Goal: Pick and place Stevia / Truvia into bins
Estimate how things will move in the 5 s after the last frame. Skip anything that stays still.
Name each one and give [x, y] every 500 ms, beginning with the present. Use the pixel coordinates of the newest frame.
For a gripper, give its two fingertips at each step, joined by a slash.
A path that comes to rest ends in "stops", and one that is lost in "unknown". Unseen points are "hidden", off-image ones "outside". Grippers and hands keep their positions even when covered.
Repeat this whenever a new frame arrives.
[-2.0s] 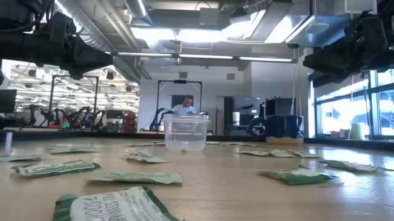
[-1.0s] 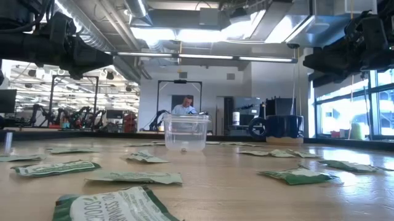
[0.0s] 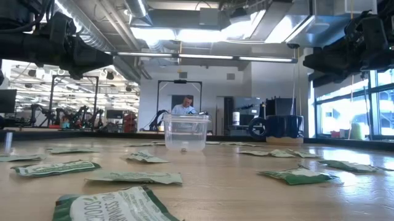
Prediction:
robot's right gripper: [305, 59]/[303, 63] [305, 59]/[303, 63] [305, 59]/[303, 63] [305, 59]/[303, 63] [307, 59]/[304, 64] [301, 62]/[299, 66] [288, 59]/[286, 63] [285, 103]/[280, 106] [292, 149]/[287, 148] [301, 157]/[297, 155] [299, 157]/[298, 156]

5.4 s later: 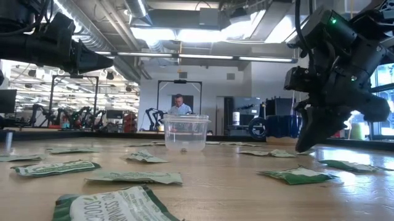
green and white sweetener packet: [302, 152] [261, 92] [206, 65] [197, 92] [188, 118] [188, 127] [188, 143] [188, 147] stops
robot's right gripper: [298, 149]/[298, 149] [252, 88]/[252, 88] [199, 63]/[199, 63] [175, 109]/[175, 109] [183, 118]/[183, 118] [185, 121]/[185, 121] [196, 105]/[195, 104] [264, 116]/[261, 117] [274, 136]/[272, 136] [280, 142]/[277, 142] [278, 156]/[273, 154]

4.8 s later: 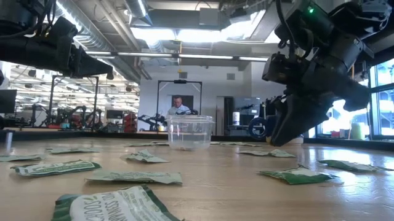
green and white sweetener packet: [281, 153] [280, 154] [282, 154] [244, 104] [206, 83] [191, 106] [190, 122] [193, 127] [193, 135] [194, 144] [194, 144]
robot's right gripper: [276, 146]/[272, 145] [278, 158]/[275, 156] [278, 157]/[277, 156] [250, 111]/[249, 111] [200, 68]/[200, 68] [187, 106]/[187, 106] [188, 124]/[188, 123] [185, 120]/[185, 119] [217, 101]/[215, 101] [239, 116]/[235, 116] [249, 153]/[245, 152]

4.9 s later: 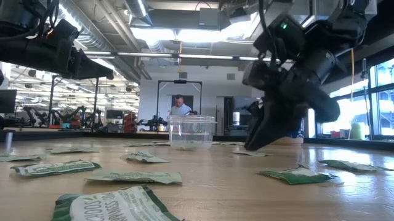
green and white sweetener packet: [252, 153] [247, 152] [233, 107] [205, 99] [197, 111] [195, 126] [193, 141] stops
green and white sweetener packet: [348, 166] [348, 166] [348, 166] [348, 166] [348, 166] [348, 166] [348, 166] [348, 166] [347, 166] [331, 147] [248, 92]
robot's right gripper: [250, 150]/[246, 149] [248, 155]/[246, 154] [233, 111]/[233, 111] [196, 90]/[196, 90] [193, 115]/[193, 115] [193, 112]/[193, 112] [266, 93]/[261, 96] [341, 126]/[328, 128] [349, 169]/[337, 167] [342, 162]/[342, 162] [233, 88]/[233, 88]

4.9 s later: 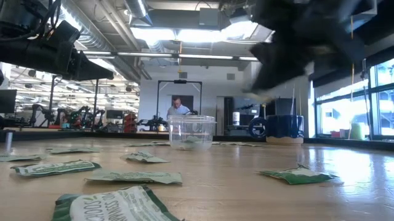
green and white sweetener packet: [259, 96] [203, 76] [200, 102] [197, 128] [196, 139] stops
robot's left gripper: [112, 76]/[112, 76] [112, 76]/[112, 76] [112, 76]/[112, 76] [114, 63]/[113, 62] [116, 36]/[111, 34] [89, 58]/[81, 53] outside outside outside outside [47, 99]/[47, 99]
robot's right gripper: [249, 95]/[249, 95] [198, 75]/[198, 75] [192, 108]/[192, 108] [192, 111]/[192, 110] [215, 90]/[215, 91] [249, 75]/[249, 77] [254, 81]/[253, 83] stops

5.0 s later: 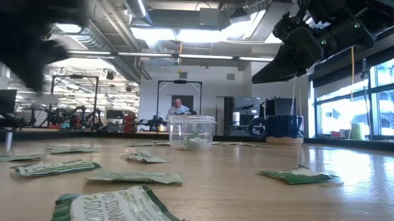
green and white sweetener packet: [43, 99] [166, 85] [186, 104] [190, 124] [188, 134] stops
green and white sweetener packet: [18, 158] [18, 158] [18, 158] [18, 158] [18, 158] [18, 158] [18, 158] [18, 158] [18, 158] [76, 111] [158, 97]
robot's left gripper: [47, 99]/[47, 99] [165, 86]/[165, 86] [186, 103]/[186, 103] [188, 120]/[188, 120] [169, 95]/[167, 95] [88, 101]/[82, 99] [36, 119]/[28, 118] [15, 155]/[7, 157] [13, 157]/[12, 157] [69, 108]/[69, 108] [182, 80]/[182, 80]

